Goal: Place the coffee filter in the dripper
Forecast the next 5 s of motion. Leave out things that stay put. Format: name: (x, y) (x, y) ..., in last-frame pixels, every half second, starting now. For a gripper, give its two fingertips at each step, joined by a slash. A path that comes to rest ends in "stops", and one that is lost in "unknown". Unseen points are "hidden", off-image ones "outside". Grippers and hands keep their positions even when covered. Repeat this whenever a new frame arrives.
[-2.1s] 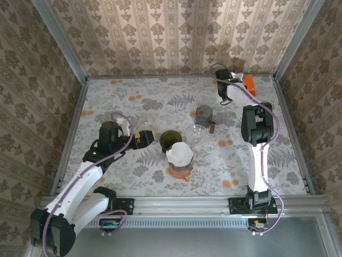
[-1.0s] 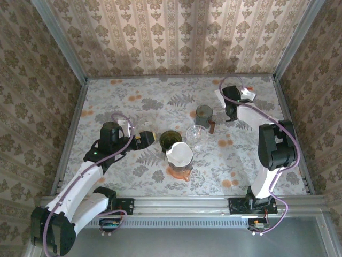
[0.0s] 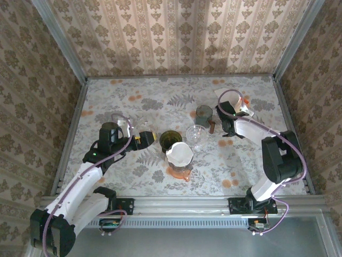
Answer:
robot's right gripper: (238, 125)/(245, 130) (229, 119)/(242, 125) (215, 91)/(228, 95) (214, 90)/(226, 93) (214, 93)/(225, 97) (217, 98)/(226, 102) (219, 98)/(221, 99) (217, 94)/(218, 94) (212, 77)/(223, 82) (213, 93)/(226, 100) (218, 100)/(224, 105)

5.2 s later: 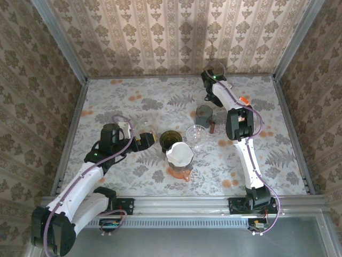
folded white paper filter: hidden hidden hidden (205, 80) (184, 95) (175, 105) (176, 106) (177, 107) (177, 108) (182, 115) (187, 122)
robot's left gripper: (143, 141)/(155, 138) (142, 141)/(154, 138) (143, 141)/(154, 138) (144, 138)/(154, 134) (155, 118)/(159, 115) (163, 106)/(166, 105) (166, 107)/(168, 107) (168, 106)/(168, 106) (169, 107)/(169, 107) (177, 112)/(177, 113) (183, 122)/(183, 122)
robot's right gripper: (218, 101)/(222, 104) (219, 102)/(219, 102) (213, 96)/(213, 96) (203, 95)/(203, 95) (186, 112)/(186, 112) (179, 122)/(179, 122) (178, 123)/(178, 123) (178, 123)/(178, 123) (180, 123)/(192, 117) (191, 121)/(202, 117) (198, 114)/(208, 112)

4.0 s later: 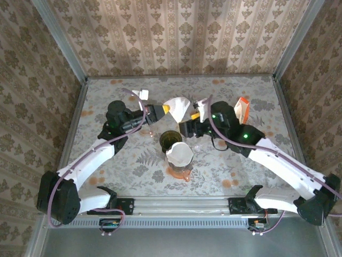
folded white paper filter: (177, 108) (182, 115) (187, 122) (192, 129) (192, 129) (192, 128) (195, 126) (211, 120) (234, 127) hidden hidden
robot's left gripper: (169, 107)/(169, 107) (176, 112)/(176, 112) (183, 122)/(182, 122) (183, 121)/(183, 121) (182, 120)/(182, 120) (182, 122)/(181, 122) (182, 119)/(180, 121) (163, 101)/(161, 104) (158, 110)/(159, 113) (158, 114)/(159, 116) (158, 115)/(160, 116)
robot's right gripper: (180, 123)/(192, 117) (191, 121)/(202, 117) (198, 114)/(208, 112) (190, 124)/(194, 120) (191, 126)/(196, 122) (196, 127)/(200, 123) (200, 126)/(200, 126) (213, 115)/(214, 115) (236, 108)/(237, 108) (241, 104)/(242, 104) (241, 108)/(241, 108)

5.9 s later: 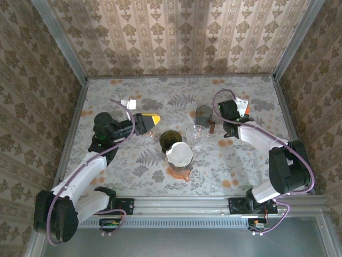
robot's left gripper: (157, 116)/(159, 118) (157, 116)/(159, 118) (157, 117)/(160, 118) (157, 117)/(159, 118) (157, 116)/(159, 118) (157, 116)/(159, 118) (156, 116)/(159, 118) (155, 116)/(158, 119) (151, 135)/(156, 133) (147, 138)/(154, 135) (150, 142)/(156, 140)
robot's right gripper: (239, 116)/(242, 116) (238, 120)/(240, 120) (232, 121)/(243, 125) (234, 128)/(241, 131) (237, 123)/(237, 123) (238, 121)/(240, 122) (232, 112)/(246, 117) (213, 116)/(228, 118) (207, 142)/(221, 142) (205, 143)/(218, 144) (207, 147)/(220, 148)

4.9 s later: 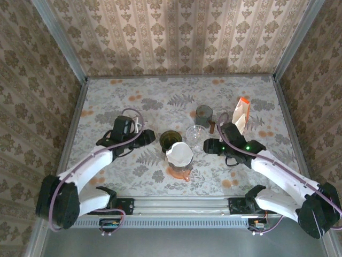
dark green dripper: (171, 141) (171, 141) (174, 140) (178, 138) (181, 134) (183, 130) stops
orange carafe with filter-lined dripper: (180, 161) (180, 161) (185, 161) (190, 161) (201, 161) (212, 162) (219, 163) stops
clear glass dripper: (197, 137) (197, 137) (198, 136) (199, 135) (203, 133) stops
robot's left gripper: (148, 139)/(155, 136) (155, 165)/(160, 164) (164, 168)/(168, 167) (173, 168)/(177, 167) (184, 167)/(189, 166) (194, 167)/(198, 166) (201, 167)/(205, 166) (188, 150)/(197, 150) (136, 139)/(151, 137) (126, 143)/(142, 141) (124, 142)/(139, 140)
robot's right gripper: (206, 145)/(218, 146) (213, 136)/(226, 137) (222, 126)/(235, 129) (227, 122)/(240, 125) (231, 122)/(244, 125) (232, 123)/(246, 126) (233, 124)/(246, 127) (217, 121)/(231, 123) (160, 133)/(173, 128) (148, 134)/(159, 129) (153, 134)/(156, 132)

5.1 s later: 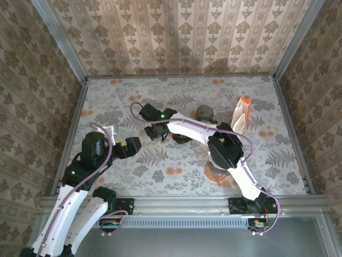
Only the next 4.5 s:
dark green dripper: (182, 131) (182, 131) (182, 131) (182, 131) (182, 131) (182, 131) (181, 131) (173, 126) (171, 141) (173, 144)
clear glass server: (148, 128) (162, 150) (174, 155) stops
robot's left gripper: (123, 142)/(139, 140) (122, 142)/(137, 138) (130, 144)/(142, 140) (138, 141)/(147, 137) (161, 127)/(169, 125) (172, 125)/(178, 124) (174, 128)/(175, 128) (165, 117)/(165, 117) (163, 140)/(163, 140) (166, 139)/(166, 139)
robot's right gripper: (153, 134)/(155, 133) (164, 154)/(166, 153) (178, 164)/(181, 162) (174, 162)/(185, 155) (181, 138)/(197, 133) (198, 137)/(214, 133) (204, 137)/(220, 134) (207, 138)/(224, 135) stops

